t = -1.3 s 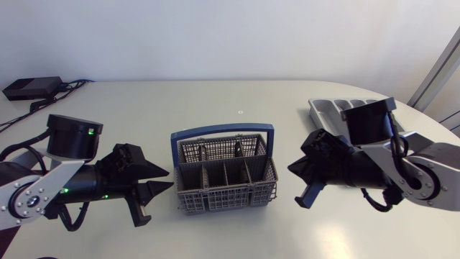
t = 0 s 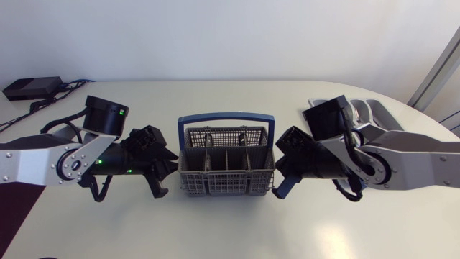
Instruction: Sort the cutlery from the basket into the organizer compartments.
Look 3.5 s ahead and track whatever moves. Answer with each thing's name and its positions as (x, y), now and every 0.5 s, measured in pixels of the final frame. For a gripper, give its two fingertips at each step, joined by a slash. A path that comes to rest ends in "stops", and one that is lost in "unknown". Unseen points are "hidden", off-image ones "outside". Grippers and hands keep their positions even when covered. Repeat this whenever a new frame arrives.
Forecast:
robot's left gripper: (180, 164)/(184, 173) (178, 163)/(183, 172) (166, 157)/(171, 165) (142, 137)/(158, 155) (109, 125)/(135, 142) (75, 119)/(107, 130) (62, 143)/(102, 151) (61, 162)/(101, 165)
robot's right gripper: (273, 168)/(273, 168) (274, 168)/(274, 168) (280, 164)/(280, 164) (312, 143)/(320, 138) (336, 142)/(371, 125) (368, 140)/(413, 126) (368, 152)/(413, 144) (361, 161)/(403, 160)

